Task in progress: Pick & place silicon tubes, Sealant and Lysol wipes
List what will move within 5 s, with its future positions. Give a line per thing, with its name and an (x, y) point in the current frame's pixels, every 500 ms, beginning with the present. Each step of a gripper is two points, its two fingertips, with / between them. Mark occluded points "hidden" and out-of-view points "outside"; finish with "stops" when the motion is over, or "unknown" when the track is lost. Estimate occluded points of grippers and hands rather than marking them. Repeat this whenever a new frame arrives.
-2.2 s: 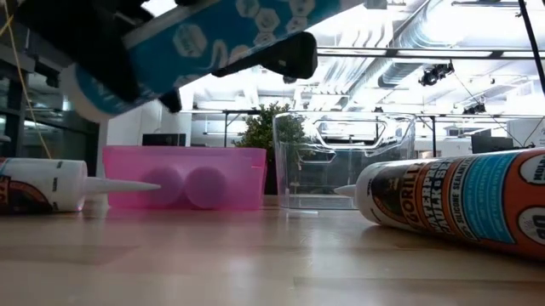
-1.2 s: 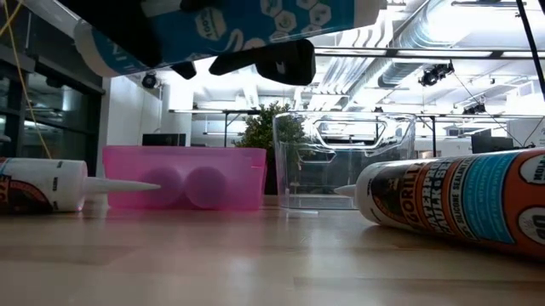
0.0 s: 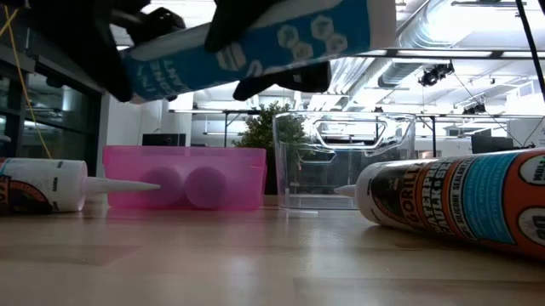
blue and white sealant tube: (260, 47) (266, 56) (240, 41) (234, 22) (238, 2) (215, 2) (213, 2) (211, 2) (208, 4) (202, 8) (188, 20)
robot's left gripper: (177, 99)/(138, 102) (138, 75)/(117, 83) (121, 45)/(119, 35) (142, 44)/(149, 15) (161, 15)/outside outside outside outside outside outside (224, 13)/outside
robot's right gripper: (216, 43)/(241, 90) (221, 79)/(249, 109) (172, 62)/(204, 94) (201, 26)/(218, 64) outside/(205, 19) outside outside outside outside outside outside/(193, 47)

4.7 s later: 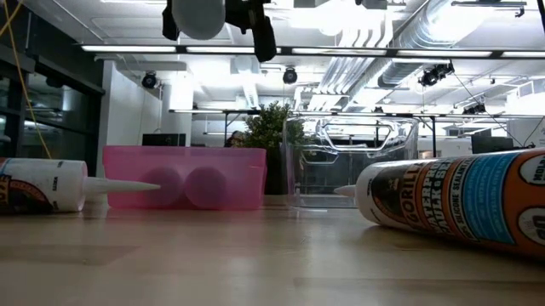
blue and white sealant tube: (199, 10) (180, 27) (177, 76) (173, 122) (170, 149) (161, 166) (151, 182) (146, 185) stops
sealant tube with white base: (163, 186) (163, 186) (163, 186) (170, 186) (181, 186) (190, 186) stops
sealant tube with white base: (206, 187) (206, 187) (206, 187) (211, 187) (224, 187) (237, 188) stops
robot's left gripper: outside (211, 27)/(220, 7) (202, 88)/(215, 73) (204, 124)/(218, 114) (199, 151)/(216, 144) (192, 159)/(219, 147) (184, 162)/(218, 149) (218, 129)/(238, 114) (220, 95)/(221, 94) (190, 51)/(190, 51) (154, 25)/(154, 25)
robot's right gripper: outside/(183, 2) outside/(195, 48) outside outside outside outside outside outside outside outside outside

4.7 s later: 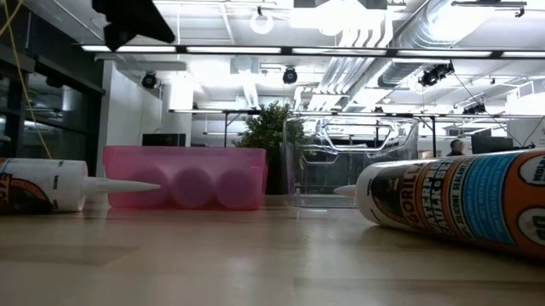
orange Gorilla silicone tube: hidden hidden hidden hidden hidden hidden hidden hidden hidden (507, 43) (429, 43)
robot's left gripper: (174, 39)/(174, 39) (145, 23)/(145, 23) (140, 23)/(140, 23) (138, 25)/(138, 25) (137, 28)/(137, 28) stops
robot's right gripper: outside outside outside outside (526, 222)/outside (539, 254)/outside outside outside outside (476, 40)/(493, 75) outside/(365, 24)

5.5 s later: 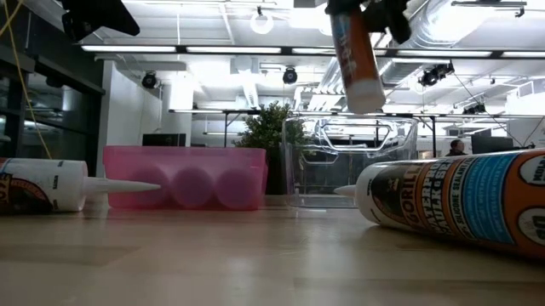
orange Gorilla silicone tube: (352, 44) (337, 75) (325, 102) (328, 108) (331, 115) (325, 122) (318, 128) (311, 134) (314, 137) (317, 139) (320, 139)
robot's left gripper: (137, 30)/(137, 30) (141, 36)/(141, 36) (147, 34)/(147, 34) (146, 36)/(146, 36) (145, 37)/(145, 37) (143, 45)/(143, 45) (145, 50)/(145, 50) stops
robot's right gripper: (324, 15)/(334, 32) (319, 47)/(332, 57) (307, 88)/(323, 94) (307, 95)/(322, 95) (311, 92)/(327, 95) (299, 104)/(315, 107) (292, 113)/(307, 116) (291, 114)/(305, 117) (288, 116)/(311, 119) (296, 101)/(319, 102) (319, 67)/(341, 69)

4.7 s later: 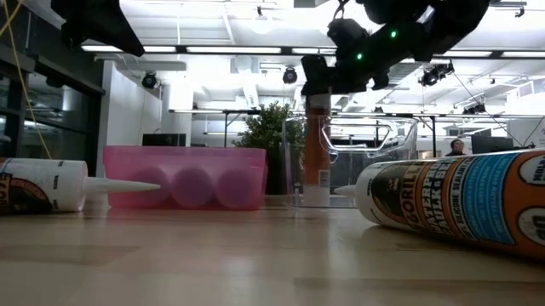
robot's left gripper: (143, 51)/(143, 51) (142, 51)/(142, 51) (137, 52)/(137, 52) (46, 64)/(46, 64) outside outside outside outside outside outside outside
robot's right gripper: (302, 93)/(325, 93) (333, 47)/(356, 51) outside/(374, 9) outside outside outside outside outside outside stops

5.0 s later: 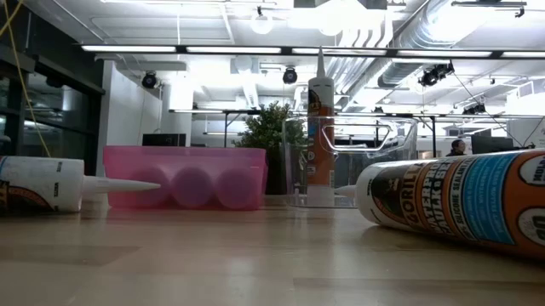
orange Gorilla silicone tube: (42, 184) (44, 183) (96, 94) (148, 5) (198, 4) (248, 3) (298, 2) (300, 2) (300, 2) (298, 2) (304, 9)

